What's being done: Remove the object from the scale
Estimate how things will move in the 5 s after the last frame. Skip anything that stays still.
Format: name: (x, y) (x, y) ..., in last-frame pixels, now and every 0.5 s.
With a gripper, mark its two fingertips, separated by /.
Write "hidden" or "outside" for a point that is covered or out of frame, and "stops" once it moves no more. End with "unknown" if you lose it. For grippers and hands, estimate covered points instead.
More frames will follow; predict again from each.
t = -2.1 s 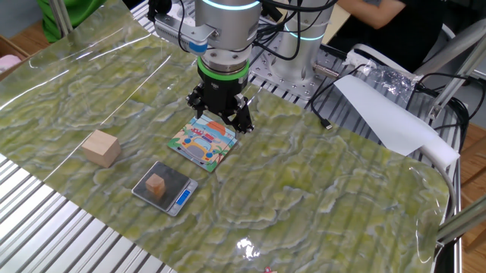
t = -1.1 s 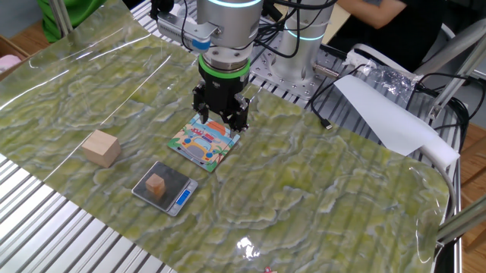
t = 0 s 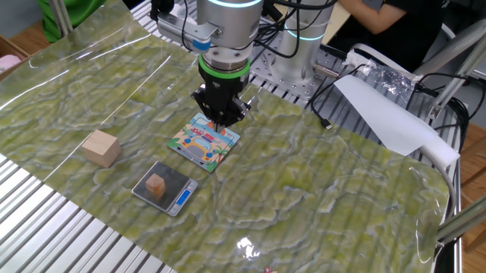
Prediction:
gripper: (219, 130)/(219, 130) (218, 131)/(218, 131) (217, 132)/(215, 131) (216, 134)/(208, 130) (215, 135)/(208, 131) (215, 135)/(208, 131) (211, 134)/(204, 130) (193, 138)/(186, 134) (175, 152)/(167, 148) (174, 155)/(158, 147) (174, 164)/(151, 151)

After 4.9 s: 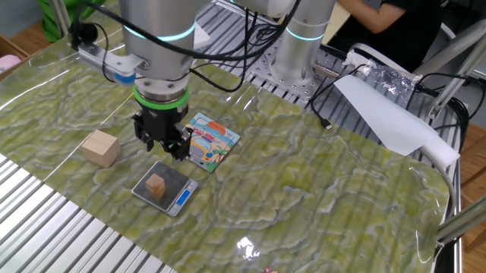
gripper: (174, 165)/(152, 153) (175, 172)/(149, 157) (169, 169)/(141, 154) (169, 175)/(141, 160) (170, 179)/(142, 164) (162, 182)/(141, 171) (157, 190)/(137, 179) (156, 190)/(136, 180) (153, 186)/(143, 180) stops

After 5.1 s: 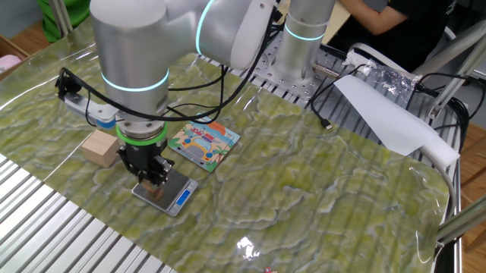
small wooden cube: (150, 184) (165, 174) (198, 158) (225, 154) (239, 157) (245, 167) (247, 173) (246, 176) (246, 180) stops
gripper: (152, 186)/(143, 181) (164, 180)/(154, 174) (200, 163)/(191, 158) (229, 158)/(220, 152) (243, 162)/(234, 156) (249, 173)/(241, 167) (250, 179)/(242, 173) (250, 182)/(242, 176) (250, 185)/(242, 178) (256, 187)/(241, 175) (263, 183)/(239, 164)

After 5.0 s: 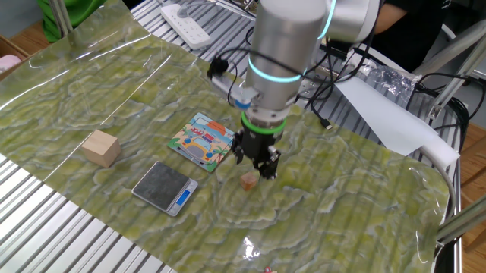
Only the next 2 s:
gripper: (264, 179)/(241, 161) (262, 156)/(246, 144) (248, 131)/(246, 129) (227, 122)/(227, 122) (212, 115)/(212, 115)

